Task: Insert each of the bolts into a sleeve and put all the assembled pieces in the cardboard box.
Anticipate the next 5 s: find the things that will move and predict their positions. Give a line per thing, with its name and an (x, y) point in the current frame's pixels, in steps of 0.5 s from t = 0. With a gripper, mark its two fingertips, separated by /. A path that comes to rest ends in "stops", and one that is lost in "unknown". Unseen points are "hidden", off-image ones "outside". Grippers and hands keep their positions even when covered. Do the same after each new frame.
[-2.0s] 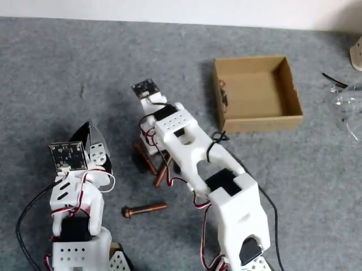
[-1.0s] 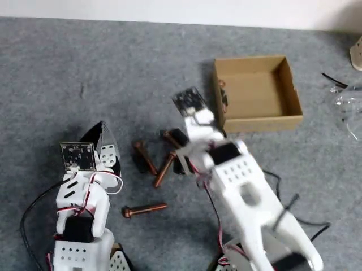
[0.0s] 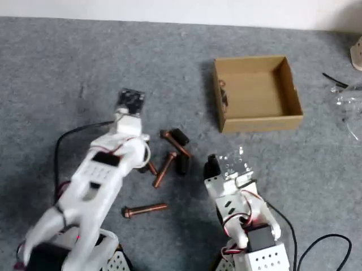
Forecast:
copper bolt: (145, 158) (145, 158) (145, 158) (145, 158) (145, 159) (146, 159) (140, 160) (133, 157) (130, 146) (127, 135) (126, 128)
black sleeve: (214, 162) (213, 159) (213, 159) (213, 157) (213, 156) (213, 155) (213, 154) (213, 151) (206, 149) stops
left gripper: (130, 142)/(141, 141) (137, 151)/(153, 149) (134, 154)/(150, 149) (134, 155)/(152, 148) (134, 159)/(150, 152) (139, 158)/(147, 154) (135, 154)/(142, 153) (129, 147)/(137, 147) (126, 138)/(134, 138) (122, 126)/(132, 125) (121, 121)/(132, 119)
right gripper: (208, 163)/(219, 160) (207, 160)/(219, 156) (207, 160)/(219, 156) (207, 158)/(219, 155) (207, 158)/(219, 154) (206, 156)/(219, 152) (206, 155)/(219, 152) (206, 151)/(219, 147) (200, 150)/(213, 146) stops

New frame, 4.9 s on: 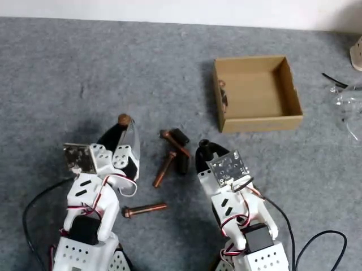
copper bolt: (126, 131) (128, 117) (143, 121) (158, 125) (163, 128) (164, 130) (170, 139) (175, 145) (178, 150) (189, 150) (205, 146)
black sleeve: (206, 149) (198, 152) (187, 153) (179, 154) (179, 154) (180, 153) (180, 153) (180, 152) (180, 152) (189, 150) (205, 146)
left gripper: (121, 123)/(131, 121) (122, 112)/(134, 110) (138, 116)/(150, 114) (154, 121)/(166, 120) (159, 124)/(171, 123) (160, 125)/(172, 124) (165, 134)/(177, 136) (158, 133)/(175, 135) (147, 128)/(171, 131) (137, 125)/(153, 127) (119, 129)/(123, 129)
right gripper: (200, 150)/(213, 146) (191, 154)/(203, 148) (180, 155)/(192, 148) (172, 156)/(184, 148) (172, 156)/(184, 148) (173, 155)/(185, 148) (173, 155)/(185, 147) (173, 155)/(185, 147) (174, 155)/(186, 147) (182, 152)/(195, 144) (197, 146)/(211, 139)

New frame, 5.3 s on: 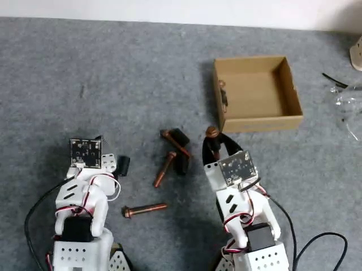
copper bolt: (214, 143) (221, 145) (232, 141) (236, 95) hidden (242, 94) (239, 104) hidden hidden (232, 105) (232, 105)
black sleeve: (214, 143) (221, 145) (232, 140) (236, 95) hidden hidden (239, 104) hidden hidden (232, 103) (232, 103)
left gripper: (99, 137)/(102, 137) (90, 148)/(94, 148) stops
right gripper: (206, 142)/(220, 137) (213, 143)/(227, 138) (223, 138)/(238, 134) (229, 96)/(243, 93) (240, 82)/(253, 81) (236, 93)/(249, 91) (231, 97)/(250, 95) (208, 109)/(226, 103) (173, 137)/(190, 127) (170, 149)/(185, 138) (169, 150)/(183, 139)

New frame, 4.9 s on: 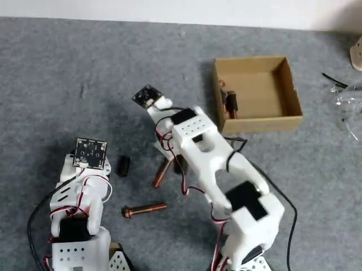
copper bolt: hidden (179, 143) (179, 142) (182, 139) (184, 141) (185, 143) (186, 145) hidden (150, 170) (154, 169) (154, 169)
left gripper: (89, 149)/(93, 149) (89, 149)/(93, 149) (89, 149)/(93, 149) (89, 149)/(93, 149) (89, 149)/(93, 149) (89, 149)/(93, 149) (82, 146)/(86, 146) (71, 142)/(75, 142) stops
right gripper: (168, 151)/(182, 141) (173, 143)/(186, 134) (174, 139)/(187, 131) (177, 137)/(189, 129) (179, 139)/(191, 131) (180, 142)/(192, 133) (170, 155)/(181, 146) (150, 172)/(160, 161) (152, 165)/(163, 154) (163, 155)/(176, 145) (158, 156)/(170, 145)

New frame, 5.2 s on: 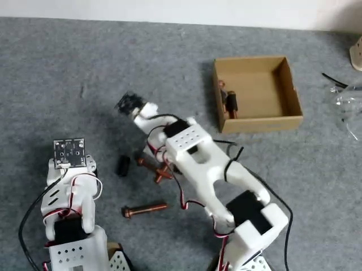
left gripper: (71, 141)/(74, 141) (71, 141)/(74, 141) (71, 141)/(74, 141) (71, 140)/(74, 140) (73, 138)/(76, 137) (82, 136)/(86, 135) (92, 144)/(101, 144) (105, 157)/(120, 158) (125, 163)/(146, 160) (138, 171)/(160, 164) (140, 170)/(159, 163)
right gripper: (156, 157)/(167, 145) (159, 155)/(169, 144) (162, 153)/(171, 144) (171, 156)/(180, 148) (193, 167)/(203, 160) (215, 167)/(226, 162) (224, 165)/(236, 161) stops

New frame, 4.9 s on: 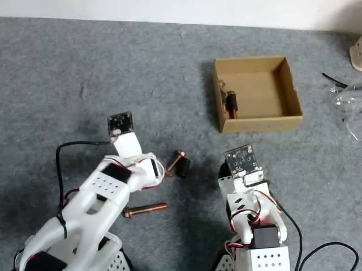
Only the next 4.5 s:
copper bolt: (154, 167) (152, 163) (146, 165) (144, 165) (144, 165) (143, 161) (133, 150) (123, 140) (124, 135) (125, 130)
left gripper: (140, 172)/(159, 164) (139, 165)/(157, 158) (137, 163)/(153, 158) (132, 163)/(149, 156) (135, 161)/(150, 157) (138, 156)/(145, 153) (128, 143)/(136, 141) (118, 131)/(128, 130) (119, 127)/(129, 125) (120, 123)/(130, 120)

